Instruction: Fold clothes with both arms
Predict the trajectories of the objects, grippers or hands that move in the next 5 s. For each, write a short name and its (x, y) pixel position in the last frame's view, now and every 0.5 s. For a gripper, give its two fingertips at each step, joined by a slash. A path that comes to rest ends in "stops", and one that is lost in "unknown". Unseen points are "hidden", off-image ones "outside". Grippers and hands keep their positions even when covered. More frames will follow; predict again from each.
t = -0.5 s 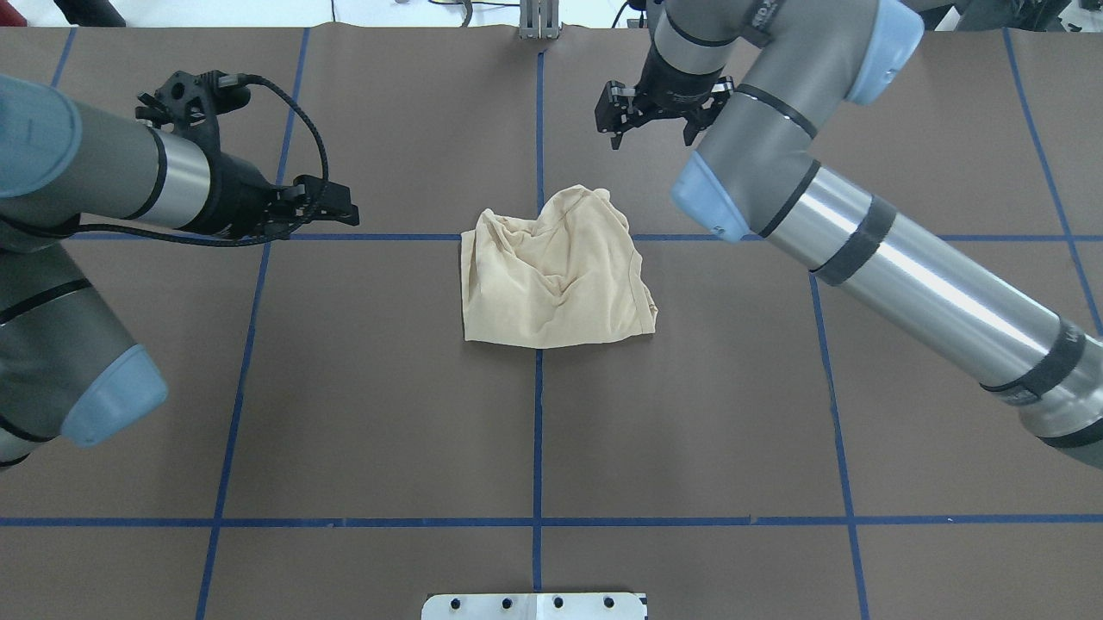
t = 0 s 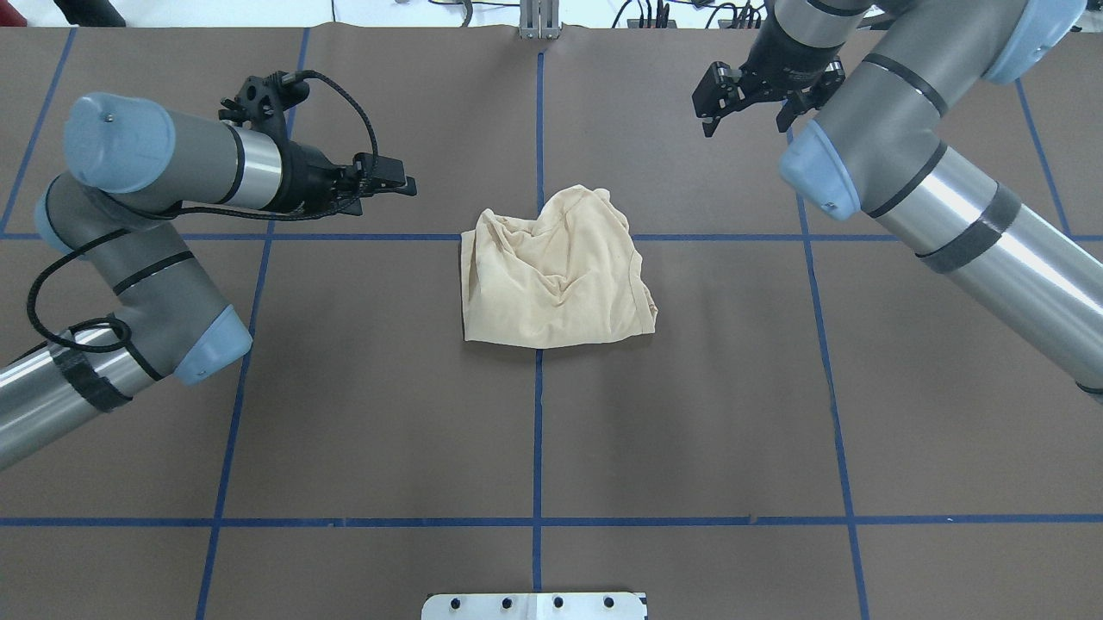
cream folded garment: (557, 276) (557, 276) (557, 276) (557, 276) (557, 276) (551, 274) (517, 263) (498, 258) stops
robot's left gripper: (365, 207)/(415, 189) (425, 226)/(467, 212) (454, 259)/(485, 250) (467, 268)/(492, 261) (483, 265)/(491, 263) (483, 257)/(484, 257) (430, 237)/(431, 237) (405, 225)/(411, 223) (268, 176)/(315, 160) (50, 160)/(103, 161) outside
robot's right gripper: (710, 132)/(778, 127) (772, 139)/(839, 128) (776, 141)/(842, 129) (775, 143)/(841, 131) (775, 145)/(842, 132) (775, 153)/(841, 140) (773, 157)/(838, 145) (773, 161)/(838, 148) (786, 142)/(853, 130) (881, 142)/(950, 126) (1062, 149)/outside

